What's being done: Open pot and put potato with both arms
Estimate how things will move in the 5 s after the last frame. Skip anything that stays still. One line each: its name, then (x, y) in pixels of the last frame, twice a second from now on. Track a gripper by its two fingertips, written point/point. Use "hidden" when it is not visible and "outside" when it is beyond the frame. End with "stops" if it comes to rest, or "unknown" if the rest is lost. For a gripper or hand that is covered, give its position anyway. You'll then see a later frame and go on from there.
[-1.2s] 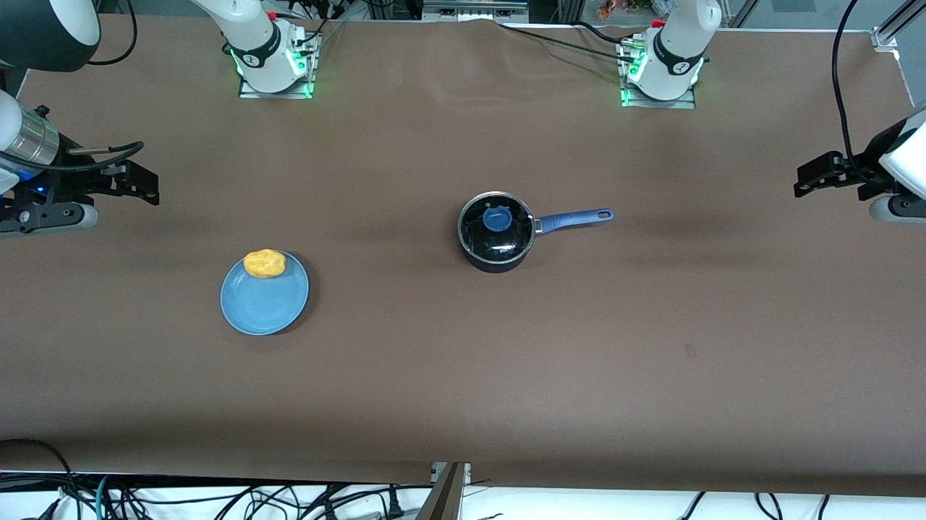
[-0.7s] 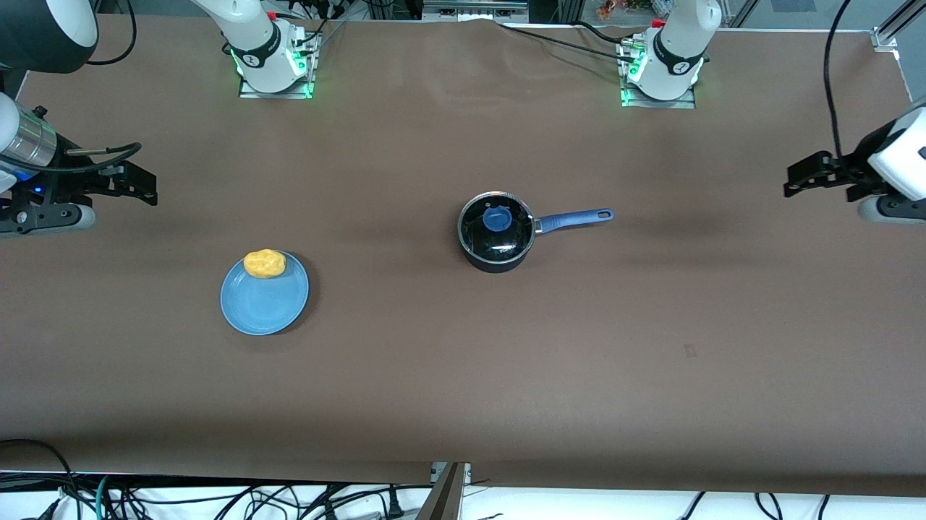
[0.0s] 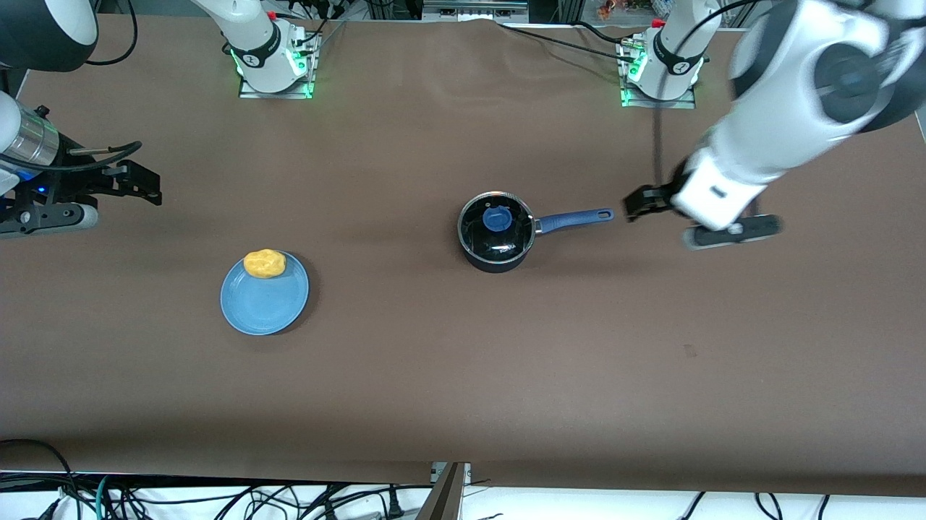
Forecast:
glass lid with blue knob: (496, 227) (496, 227) (496, 227) (496, 227) (496, 227) (496, 227) (535, 242) (586, 262) (667, 278) (755, 293) (735, 292)
robot's left gripper: (629, 216)/(679, 209) (538, 231)/(584, 226) (492, 231)/(534, 227) (479, 225)/(518, 220) (476, 222)/(514, 218) (481, 221)/(508, 218) (487, 225)/(515, 221) (552, 246)/(583, 243) (694, 274)/(727, 277) (747, 283)/(777, 289) (729, 284)/(756, 288)
robot's right gripper: (99, 206)/(157, 200) (123, 214)/(176, 207) (144, 231)/(194, 225) (151, 232)/(198, 229) (196, 230)/(234, 246) (233, 248)/(266, 267) (243, 249)/(274, 268) stops

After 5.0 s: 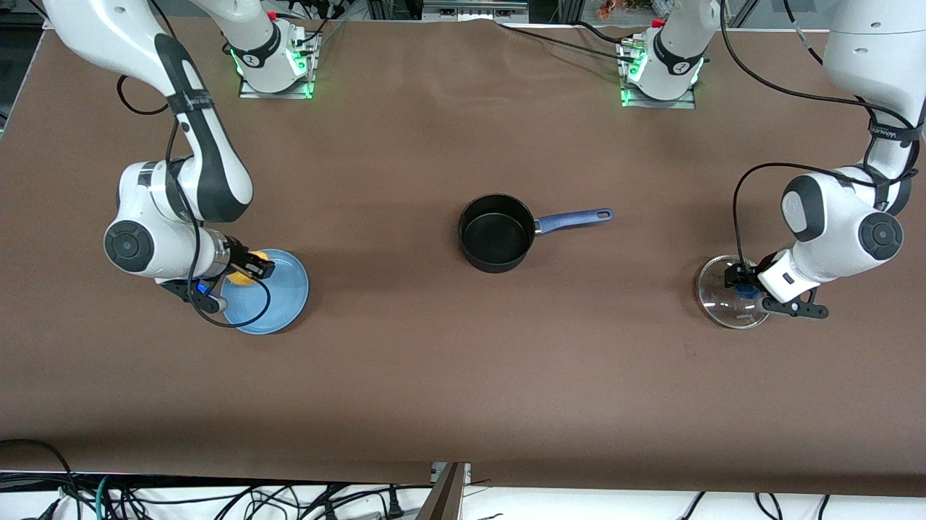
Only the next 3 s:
yellow potato: (249, 267) (356, 242) (462, 216) (493, 224) (498, 244) stops
robot's left gripper: (729, 284)/(755, 288) (730, 285)/(766, 291) (759, 278)/(802, 285) (791, 230)/(841, 233) (814, 192)/(869, 194) (801, 193)/(856, 194) (789, 195)/(844, 197)
robot's right gripper: (246, 252)/(269, 265) (325, 228)/(346, 245) (463, 195)/(482, 214) (500, 197)/(525, 222) (459, 220)/(490, 246) (321, 212)/(365, 232) (162, 178)/(212, 186)

